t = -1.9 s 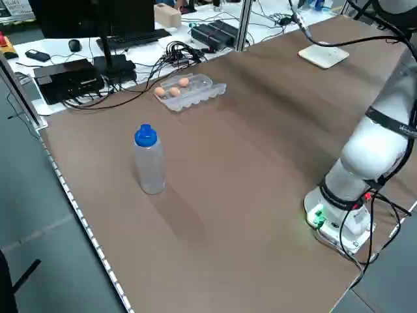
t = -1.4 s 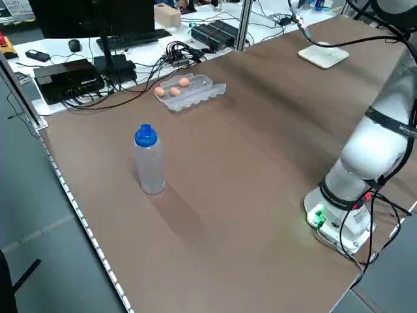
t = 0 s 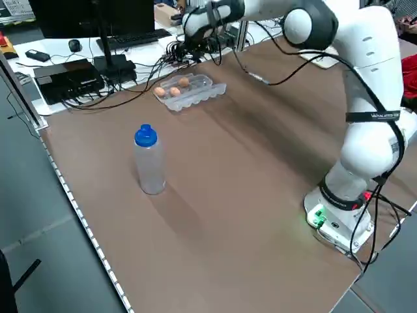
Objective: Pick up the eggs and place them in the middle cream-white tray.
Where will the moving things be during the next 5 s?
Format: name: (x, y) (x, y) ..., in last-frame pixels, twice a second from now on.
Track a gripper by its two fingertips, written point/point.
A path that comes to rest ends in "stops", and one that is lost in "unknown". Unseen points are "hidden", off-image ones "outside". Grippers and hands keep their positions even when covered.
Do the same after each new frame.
brown egg: (184, 82) (184, 82) (184, 82) (184, 82) (187, 74) (190, 66) hidden hidden hidden hidden (293, 74)
left gripper: (182, 66)/(193, 61) (180, 72)/(191, 68) (179, 78)/(189, 74) (177, 85)/(187, 80) (181, 77)/(190, 72) (185, 68)/(193, 64) (216, 58)/(222, 53) (253, 54)/(258, 49) (282, 57)/(286, 51) (292, 68)/(295, 62) (287, 75)/(291, 67)

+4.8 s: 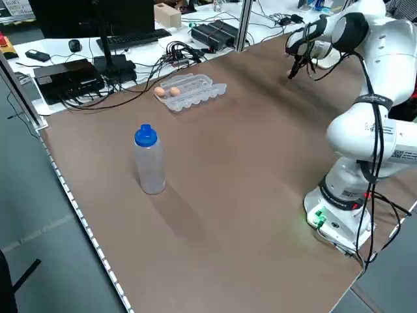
brown egg: (292, 73) (294, 75) (297, 77) (299, 79) (297, 78) (296, 77) stops
brown egg: (175, 91) (175, 91) (175, 91) (175, 91) (175, 91) (175, 91) (175, 91) (175, 91) (175, 90) (176, 83) (182, 67)
left gripper: (290, 78)/(293, 71) (284, 69)/(287, 62) (277, 60)/(281, 52) (271, 52)/(276, 43) (238, 61)/(246, 53) (206, 71)/(216, 63) (173, 80)/(186, 74) (172, 85)/(184, 79) (171, 89)/(181, 84) (171, 85)/(180, 80) (178, 69)/(187, 64)

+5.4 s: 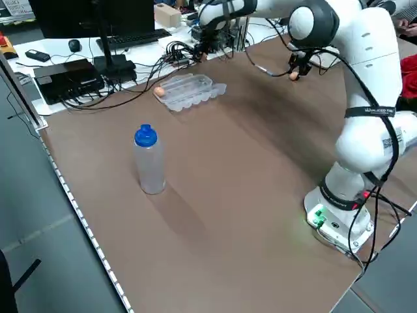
brown egg: (202, 57) (210, 55) (218, 53) (220, 51) (221, 50) (222, 50) (228, 50) (249, 51) (267, 56) (281, 67) (286, 72)
left gripper: (198, 59)/(206, 54) (206, 58)/(214, 52) (215, 56)/(221, 50) (217, 55)/(223, 49) (218, 54)/(224, 48) (219, 54)/(225, 48) (225, 54)/(230, 48) (247, 56)/(251, 49) (266, 61)/(270, 54) (280, 73)/(284, 66) (285, 78)/(288, 70)
right gripper: (289, 74)/(298, 79) (289, 74)/(297, 79) (290, 74)/(296, 80) (290, 74)/(296, 80) (294, 67)/(300, 72) (304, 49)/(310, 55) (313, 35)/(319, 40) outside outside outside outside

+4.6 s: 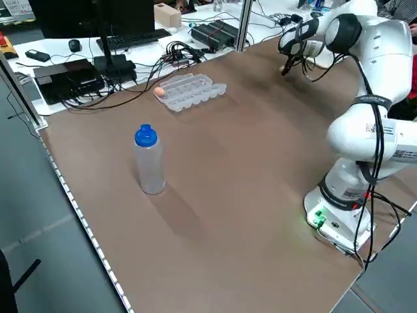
left gripper: (283, 75)/(287, 68) (285, 78)/(289, 70) (287, 82)/(291, 73) (285, 73)/(289, 65) (263, 62)/(268, 54) (231, 55)/(238, 47) (185, 64)/(197, 59) (173, 74)/(186, 69) (160, 84)/(174, 79) (154, 91)/(166, 87) (155, 94)/(165, 90)

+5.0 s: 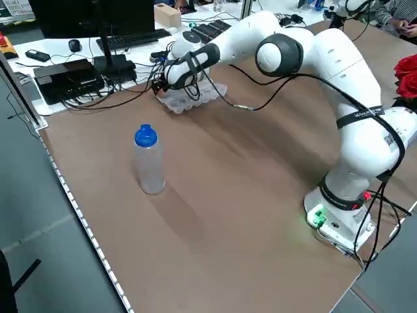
brown egg: (160, 93) (169, 78) (178, 64) (197, 56) (217, 50) (230, 46) stops
left gripper: (155, 94)/(165, 90) (164, 80)/(174, 76) (173, 67)/(183, 62) (193, 59)/(201, 53) (215, 52)/(221, 47) (229, 49)/(233, 43) stops
right gripper: (325, 35)/(334, 40) (320, 38)/(328, 44) (315, 42)/(323, 47) (309, 46)/(316, 52) (303, 50)/(309, 56) (298, 55)/(302, 61) (293, 61)/(296, 67) (289, 66)/(291, 72) (289, 67)/(289, 73) stops

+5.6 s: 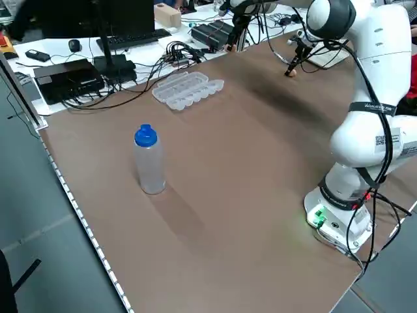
brown egg: (291, 72) (291, 72) (295, 65) (300, 58) (302, 53) hidden hidden hidden hidden hidden hidden
brown egg: (230, 48) (230, 48) (230, 48) (230, 48) (239, 51) (261, 58) (280, 65) (286, 68) (286, 71) (286, 73) (286, 74)
left gripper: (229, 51)/(233, 45) (229, 51)/(233, 45) (229, 51)/(233, 45) (229, 51)/(233, 45) (238, 54)/(242, 48) (261, 62)/(264, 55) (280, 69)/(283, 61) (286, 72)/(288, 66) (285, 68)/(288, 61) (283, 62)/(287, 54) (282, 59)/(287, 50)
right gripper: (290, 69)/(287, 76) (291, 69)/(287, 76) (295, 62)/(293, 68) (300, 54)/(298, 60) (303, 50)/(302, 55) outside outside outside outside outside (315, 45)/(319, 51)

